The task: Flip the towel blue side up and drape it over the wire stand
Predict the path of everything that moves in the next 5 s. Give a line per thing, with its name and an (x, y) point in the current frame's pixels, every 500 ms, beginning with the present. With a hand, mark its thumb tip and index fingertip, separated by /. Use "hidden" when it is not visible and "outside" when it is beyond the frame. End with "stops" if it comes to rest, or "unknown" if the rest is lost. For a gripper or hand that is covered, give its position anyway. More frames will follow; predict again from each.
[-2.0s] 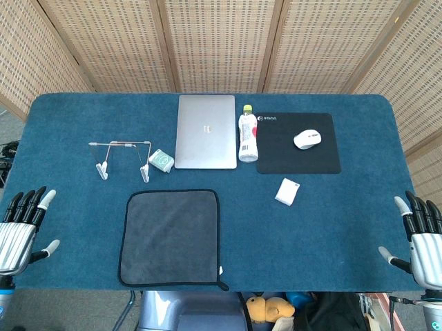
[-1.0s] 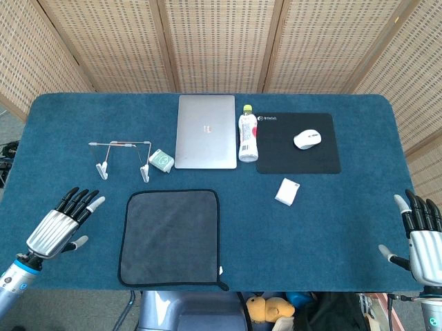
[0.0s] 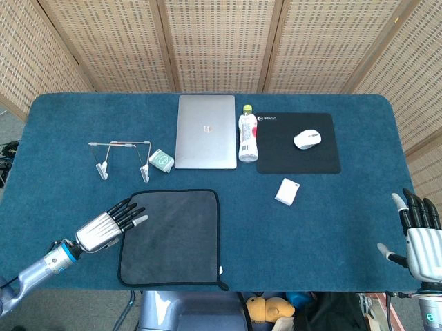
grey and blue towel: (171, 238) (171, 238) (171, 238) (171, 238) (171, 238) (172, 238) (173, 237) (178, 237) (186, 238) (192, 238) (194, 238)
left robot hand: (119, 239)/(148, 217) (126, 237)/(152, 218) (130, 235)/(155, 220) (132, 234)/(153, 223) (135, 233)/(142, 230) (136, 233)/(141, 231) (138, 234)/(142, 232) (154, 234)/(158, 232) (180, 236)/(184, 234) (201, 237)/(205, 235) (212, 235)/(217, 233)
right robot hand: (378, 244)/(393, 194) (380, 244)/(395, 194) (380, 244)/(395, 194) (380, 244)/(396, 194) (381, 244)/(396, 194) (380, 244)/(396, 194) (380, 245)/(396, 194) (380, 245)/(397, 193) (382, 244)/(399, 193) (383, 243)/(401, 192) (385, 242)/(403, 191)

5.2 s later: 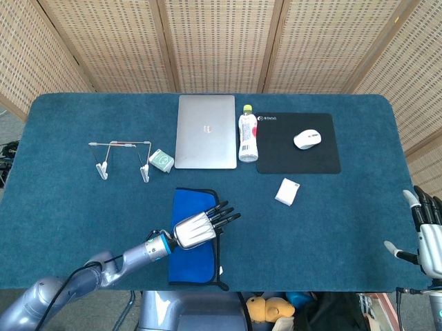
left robot hand: (217, 234)/(221, 232) (221, 232)/(232, 224) (206, 217)/(231, 195) (187, 199)/(207, 171) (182, 197)/(197, 172) (182, 198)/(195, 175) (182, 198)/(192, 179) (181, 198)/(189, 183) (180, 198)/(187, 185) (179, 200)/(184, 189) (178, 202)/(180, 194)

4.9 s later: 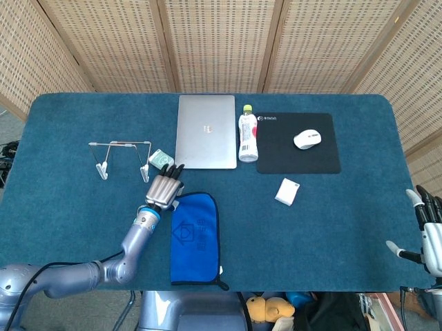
grey and blue towel: (195, 239) (195, 235) (193, 217) (186, 173) (161, 138) (136, 122) (114, 130) (99, 140) (97, 153) (104, 158) (108, 160)
left robot hand: (178, 202)/(180, 194) (178, 198)/(180, 190) (180, 179)/(182, 172) (169, 146)/(172, 137) (140, 113)/(143, 101) (112, 102)/(116, 88) (87, 112)/(90, 99) (68, 132)/(72, 119) (64, 159)/(69, 146) (75, 178)/(80, 166) (81, 189)/(88, 168)
right robot hand: (387, 241)/(407, 190) (386, 242)/(406, 191) (386, 242)/(405, 191) (385, 241)/(403, 190) (381, 240)/(397, 190) (379, 241)/(394, 190) (377, 242)/(391, 191) (376, 244)/(389, 193) stops

